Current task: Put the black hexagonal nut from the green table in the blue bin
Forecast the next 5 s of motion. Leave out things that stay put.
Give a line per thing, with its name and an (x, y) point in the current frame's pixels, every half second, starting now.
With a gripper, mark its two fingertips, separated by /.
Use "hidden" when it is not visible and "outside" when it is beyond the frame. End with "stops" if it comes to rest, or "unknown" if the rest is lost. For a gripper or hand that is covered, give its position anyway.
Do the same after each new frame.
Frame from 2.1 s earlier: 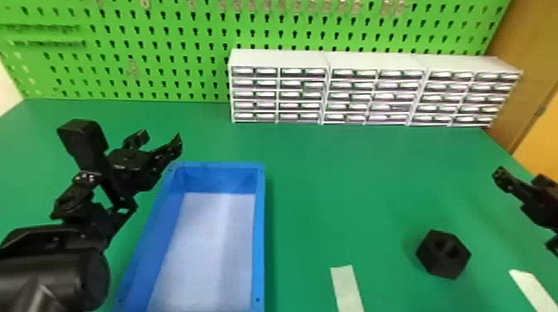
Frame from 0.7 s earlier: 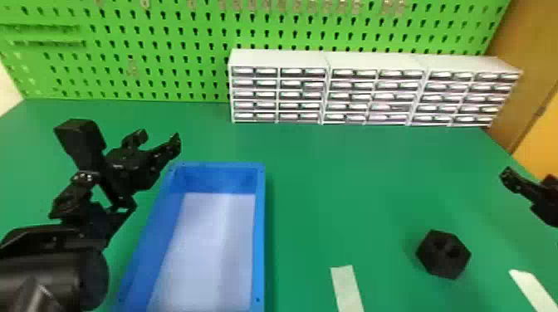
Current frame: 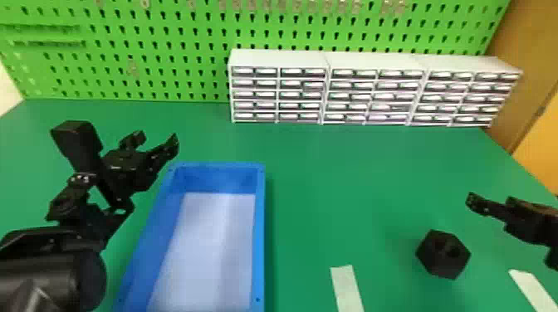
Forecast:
robot's right gripper: (468, 194)/(505, 198) (476, 207)/(520, 212) (499, 216)/(551, 224) (513, 226)/outside (512, 238)/outside (494, 235)/(544, 248) (472, 234)/(517, 245) (453, 234)/(494, 243) (451, 236)/(493, 244) (456, 242)/(499, 251) (458, 243)/(502, 252)

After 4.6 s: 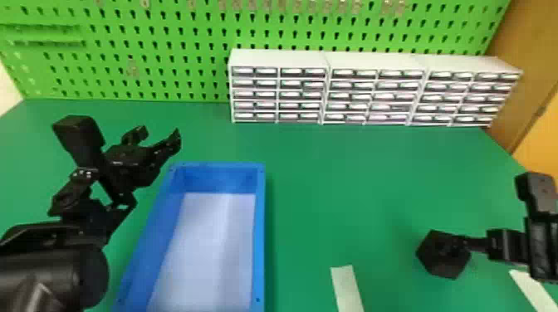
black hexagonal nut: (443, 254) (443, 254) (443, 254) (443, 254) (443, 254) (442, 256) (442, 259) (449, 257) (454, 256) (455, 252) (456, 242)
robot's right gripper: (457, 243)/(500, 252) (457, 243)/(501, 252) (453, 242)/(496, 249) (448, 242)/(489, 249) (445, 244)/(487, 251) (447, 249)/(488, 256) (444, 255)/(485, 261) (445, 256)/(480, 262) (454, 259)/(466, 261) (454, 258)/(466, 259) (461, 244)/(470, 245)

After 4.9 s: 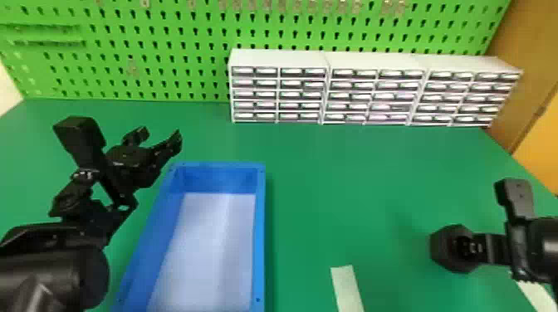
black hexagonal nut: (455, 248) (457, 216) (459, 184) (431, 139) (390, 103) (341, 120) (293, 137) (244, 153) (224, 172) (208, 187) (214, 210)
robot's left gripper: (154, 127)/(182, 130) (154, 128)/(182, 130) (153, 128)/(181, 130) (152, 128)/(181, 131) (151, 128)/(179, 130) (146, 128)/(175, 130) stops
robot's right gripper: (459, 248)/(468, 249) (468, 229)/(477, 230) (459, 178)/(468, 178) (437, 120)/(445, 119) (385, 89)/(393, 87) (320, 91)/(328, 90) (263, 118)/(270, 115) (236, 139)/(242, 134) (209, 162)/(216, 157) (201, 172)/(208, 166) (199, 183)/(221, 164)

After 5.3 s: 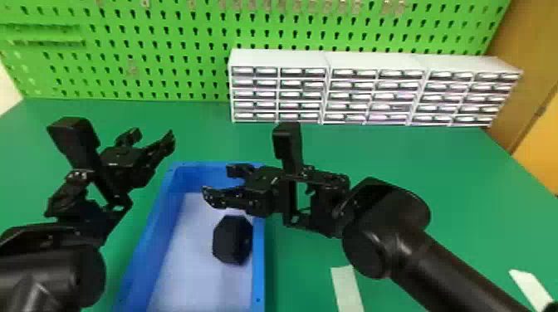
robot's left gripper: (146, 128)/(175, 130) (146, 129)/(175, 130) (144, 130)/(173, 131) (142, 130)/(171, 132) (140, 131)/(169, 132) (137, 130)/(166, 131) (133, 129)/(162, 130) (130, 129)/(159, 129) (127, 126)/(156, 126) (122, 128)/(151, 127) (121, 127)/(150, 126)
robot's right gripper: (201, 186)/(223, 167) (203, 185)/(225, 166) (216, 179)/(238, 163) (242, 166)/(264, 153) (290, 150)/(312, 140) (324, 144)/(348, 138) (368, 141)/(393, 139) (412, 146)/(438, 148) (429, 152)/(453, 156) (433, 167)/(453, 173) (443, 174)/(464, 180)

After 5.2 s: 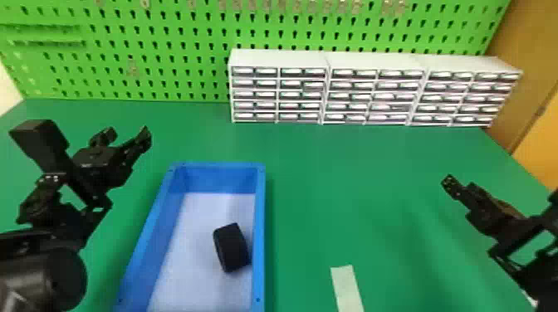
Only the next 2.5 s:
robot's right gripper: (446, 173)/(467, 180) (444, 167)/(466, 174) (444, 166)/(466, 172) (445, 163)/(467, 169) stops

